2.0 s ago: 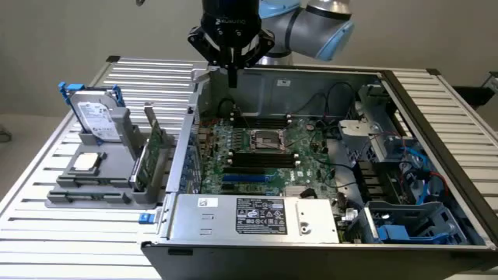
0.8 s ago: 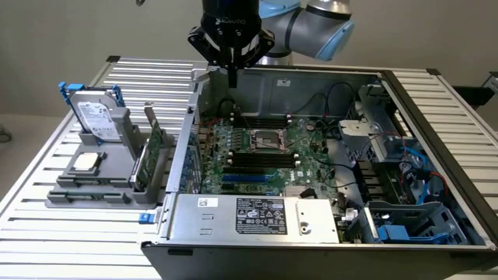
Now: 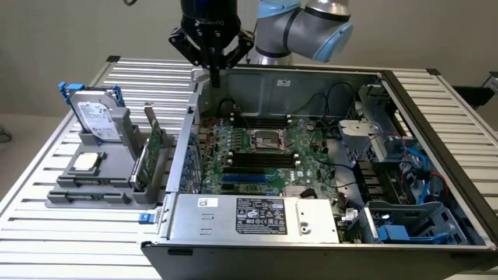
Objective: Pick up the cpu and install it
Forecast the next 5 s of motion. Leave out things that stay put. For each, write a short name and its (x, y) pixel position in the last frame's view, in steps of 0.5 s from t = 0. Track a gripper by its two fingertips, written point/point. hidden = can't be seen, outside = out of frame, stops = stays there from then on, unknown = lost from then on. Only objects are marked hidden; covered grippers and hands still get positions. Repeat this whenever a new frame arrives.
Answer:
gripper: (218, 84)/(218, 84) (205, 84)/(205, 84) (192, 84)/(192, 84) (180, 84)/(179, 84) (167, 84)/(167, 84) (155, 85)/(155, 85) (143, 85)/(143, 85) (131, 86)/(131, 86) (119, 87)/(119, 87) (108, 89)/(107, 89) (96, 90)/(96, 90)

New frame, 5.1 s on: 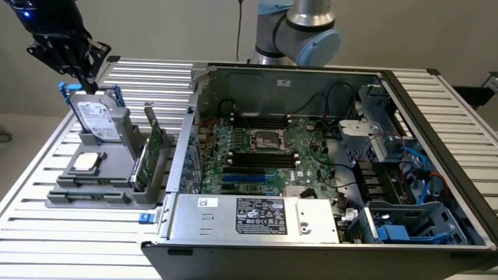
gripper: (94, 91)/(93, 90) (81, 91)/(81, 91) (69, 94)/(68, 94) (58, 100)/(58, 100) (52, 105)/(52, 105) (52, 105)/(52, 105) (52, 105)/(52, 105) (52, 105)/(51, 105) (58, 106)/(45, 105) (65, 108)/(41, 106) (68, 112)/(41, 110)

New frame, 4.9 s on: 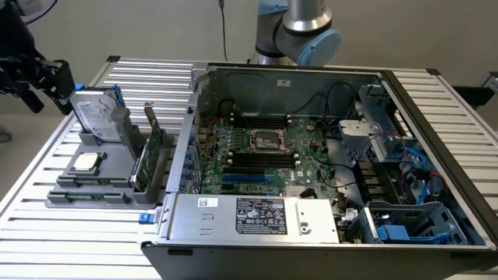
gripper: (68, 111)/(41, 109) (70, 115)/(43, 113) (72, 118)/(46, 117) (74, 122)/(48, 120) (76, 126)/(51, 124) (78, 129)/(52, 128) (79, 133)/(54, 132) (81, 136)/(56, 135) (83, 139)/(58, 139) (85, 142)/(60, 142) (88, 145)/(63, 145)

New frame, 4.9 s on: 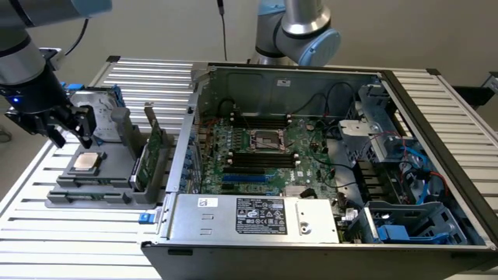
gripper: (88, 145)/(63, 144) (90, 148)/(65, 147) (90, 150)/(66, 149) (92, 153)/(68, 152) (94, 155)/(70, 155) (96, 158)/(72, 157) (96, 159)/(72, 158) stops

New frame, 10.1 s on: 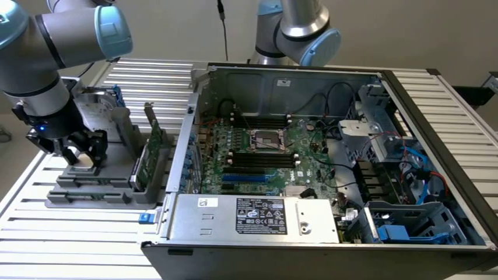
square silver CPU: (86, 161) (86, 161) (86, 161) (84, 158) (81, 154) (77, 147) (72, 141) (72, 133) (73, 125) (73, 117) (74, 110)
gripper: (97, 163)/(74, 162) (96, 163)/(75, 162) (96, 163)/(75, 162) (95, 161)/(74, 160) (92, 157)/(70, 156) (88, 150)/(66, 149) (84, 143)/(61, 142) (83, 135)/(58, 134) (83, 127)/(58, 126) (84, 118)/(59, 117) (90, 109)/(64, 107)

